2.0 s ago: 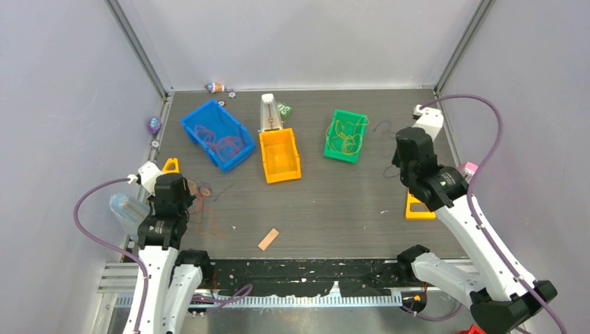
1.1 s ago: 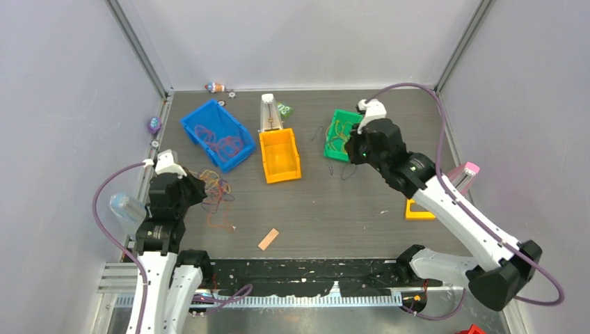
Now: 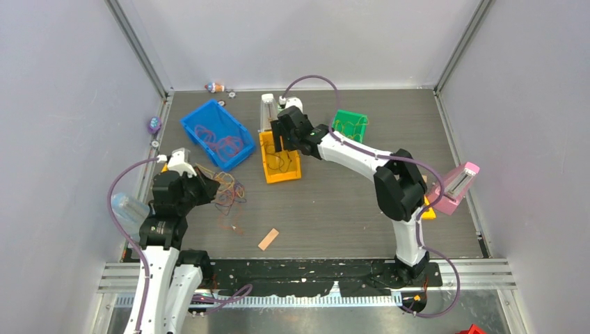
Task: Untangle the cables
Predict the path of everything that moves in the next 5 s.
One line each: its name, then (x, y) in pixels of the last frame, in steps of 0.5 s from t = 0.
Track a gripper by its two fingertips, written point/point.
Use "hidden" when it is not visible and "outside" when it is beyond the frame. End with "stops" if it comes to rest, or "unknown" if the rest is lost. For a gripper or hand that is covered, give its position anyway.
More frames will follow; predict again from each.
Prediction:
black cable: (232, 194) (256, 198) (279, 201) (287, 201) (287, 199) (281, 189) (281, 179) (293, 175) (311, 173) (355, 173) (359, 148)
yellow cable: (226, 186) (249, 188) (273, 190) (282, 189) (282, 189) (272, 180) (250, 170) (240, 177) (264, 178) (346, 182) (344, 180)
red cable: (230, 203) (247, 203) (264, 203) (273, 203) (273, 203) (264, 198) (246, 189) (243, 190) (263, 191) (330, 195) (327, 196)
dark purple cable: (230, 196) (250, 196) (271, 196) (279, 197) (280, 197) (268, 190) (248, 182) (242, 185) (263, 188) (335, 196) (334, 195)
robot's left gripper: (217, 182)/(218, 182) (239, 185)/(239, 185) (268, 175)/(269, 175) (275, 177)/(275, 177) (275, 176)/(275, 177) (270, 171)/(270, 171) (231, 169)/(232, 169) (233, 175)/(234, 174) (208, 181)/(228, 173) (244, 177)/(268, 182) (320, 164)/(337, 184)
robot's right gripper: (278, 144)/(297, 140) (282, 157)/(304, 148) (304, 204)/(318, 187) (299, 222)/(305, 199) (287, 221)/(294, 200) (290, 203)/(291, 202) (340, 173)/(341, 173) (363, 167)/(365, 167) (380, 161)/(381, 161) (373, 125)/(374, 125) (360, 109)/(362, 109)

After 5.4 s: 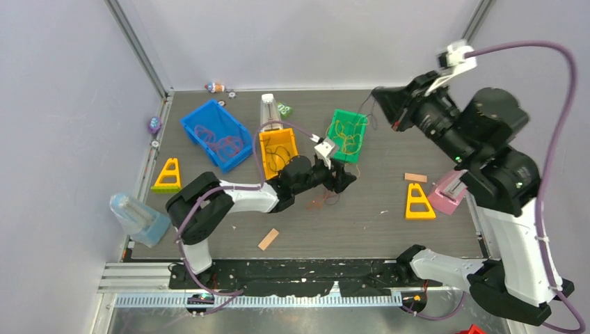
black cable: (361, 129) (376, 123) (374, 133) (318, 137) (300, 143) (281, 150) (281, 160) (281, 173) stops
yellow cable: (343, 178) (314, 176) (274, 180) (230, 175) (226, 172) (221, 168) (224, 168) (229, 170) (233, 169) stops
red cable: (325, 197) (307, 191) (275, 192) (228, 184) (225, 183) (221, 182) (225, 183) (229, 184) (233, 185) stops
dark purple cable: (333, 195) (311, 190) (279, 193) (232, 185) (228, 185) (224, 185) (228, 186) (231, 187) (236, 188) stops
robot's left gripper: (345, 166)/(357, 177) (308, 199)/(308, 200) (273, 180)/(273, 180) (224, 173)/(225, 173) (215, 174)/(216, 174) (214, 175)/(215, 175) (218, 176)/(219, 177) (224, 177)/(225, 177) (229, 179)/(230, 179) stops
robot's right gripper: (376, 90)/(378, 89) (496, 70)/(498, 70) (395, 113)/(396, 113) (326, 103)/(328, 103) (304, 92)/(305, 91) (288, 112)/(289, 112) (277, 146)/(278, 145) (277, 155)/(286, 150) (281, 160)/(300, 148) (292, 186)/(311, 186) (285, 176)/(288, 176)

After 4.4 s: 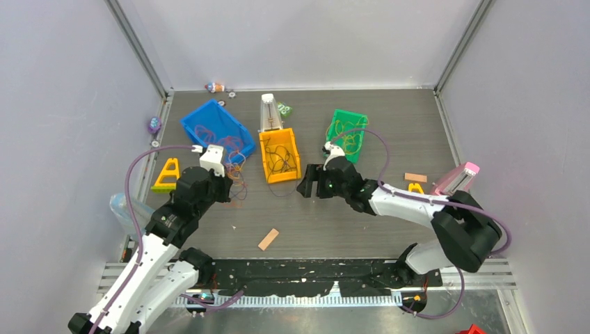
black cable: (281, 172) (279, 171) (278, 163) (278, 161) (275, 171) (274, 172) (279, 156) (279, 157) (279, 159) stops
robot's right gripper: (298, 188)/(317, 187) (283, 178)/(292, 179) (280, 158)/(281, 158) (290, 137)/(290, 137) (275, 179)/(276, 179) (253, 163)/(254, 163) (279, 119)/(280, 119) (286, 103)/(286, 103) (277, 128)/(278, 128) (282, 155)/(283, 154) (276, 155)/(288, 151)

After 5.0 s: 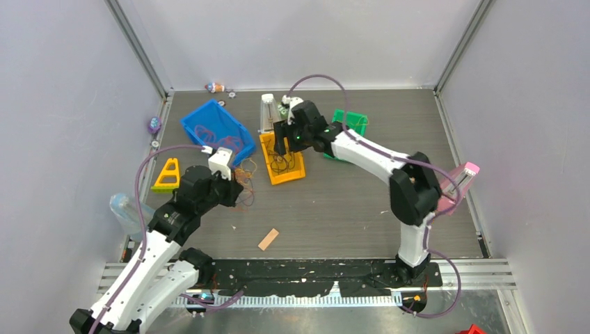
yellow cable: (244, 173) (290, 188) (313, 197) (308, 201) (308, 202) (310, 193) (338, 185) (354, 177) (357, 177) (356, 181) (299, 200)
red cable: (242, 189) (283, 202) (303, 211) (303, 216) (303, 215) (299, 210) (287, 193) (279, 193) (267, 183) (264, 186) (245, 189)
dark purple cable: (244, 194) (284, 205) (308, 213) (307, 219) (306, 218) (301, 213) (286, 193) (280, 194) (268, 182) (277, 188) (250, 190)
robot's left gripper: (242, 186)/(243, 186) (285, 199)/(286, 199) (287, 190)/(305, 196) (280, 204)/(295, 208) (286, 199)/(300, 202) (287, 200)/(288, 200) (252, 192)/(253, 192) (228, 196)/(229, 196) (181, 193)/(182, 192) (164, 189)/(165, 188) (222, 167)/(222, 167)
robot's right gripper: (275, 150)/(293, 144) (323, 178)/(346, 169) (332, 197)/(356, 192) (321, 216)/(339, 209) (314, 196)/(329, 196) (330, 187)/(331, 187) (384, 161)/(385, 161) (400, 155)/(401, 155) (434, 162)/(434, 163) (440, 163)/(441, 164) (359, 164)/(385, 163)

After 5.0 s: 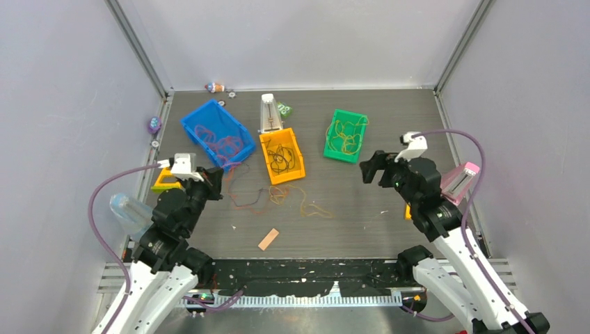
yellow cable: (300, 200) (295, 202) (288, 199) (289, 197) (292, 188) (295, 178) (298, 173) (332, 146) (402, 113) (394, 113) (358, 122)
red cable: (245, 189) (251, 187) (248, 194) (243, 203) (254, 201) (267, 195) (271, 194) (269, 194) (252, 190) (241, 185) (236, 182)
dark purple cable: (250, 190) (253, 194) (248, 198) (246, 203) (256, 202) (267, 195) (269, 194) (268, 195) (251, 200) (240, 199) (236, 197)
robot's left gripper: (221, 167)/(222, 167) (235, 162)/(235, 162) (220, 170)/(220, 170) (212, 180)/(226, 178) (246, 192)/(268, 198) (260, 194)/(279, 209) (269, 186)/(286, 202) (279, 185)/(280, 185) (255, 187)/(256, 188) (232, 186)/(233, 186) (233, 183)/(234, 183)
robot's right gripper: (361, 164)/(386, 163) (309, 189)/(327, 177) (291, 212)/(309, 196) (304, 209)/(305, 208) (306, 180)/(307, 179) (306, 170)/(307, 170) (304, 162)/(305, 162) (346, 137)/(347, 137) (411, 113)/(412, 113) (416, 111)/(417, 111) (366, 113)/(367, 113)

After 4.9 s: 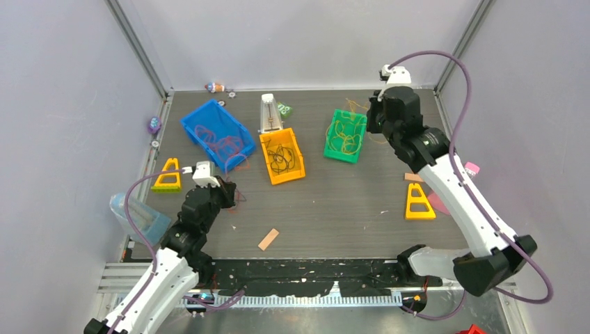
yellow cable: (360, 120) (351, 131) (346, 137) stops
red cable: (236, 182) (235, 182) (235, 183) (235, 191) (234, 198) (234, 198) (251, 202) (266, 208) stops
dark purple cable: (236, 197) (235, 198) (235, 198) (236, 202) (236, 205) (236, 205) (249, 200) (257, 207) stops
robot's left gripper: (233, 183)/(234, 183) (232, 183)/(233, 183) (232, 184)/(233, 184) (233, 186)/(233, 185) (207, 185)/(234, 178) (210, 200)/(235, 190) (243, 203)/(251, 199) (281, 202)/(292, 201) (246, 190)/(266, 187) (243, 207)/(254, 206) (255, 191)/(256, 191)
robot's right gripper: (370, 113)/(371, 113) (354, 113)/(355, 113) (353, 116)/(354, 116) (342, 139)/(344, 138) (335, 125)/(356, 125) (327, 138)/(353, 136) (315, 155)/(339, 149) (322, 174)/(345, 167) (302, 197)/(317, 189) (294, 197)/(308, 189) (290, 198)/(309, 187)

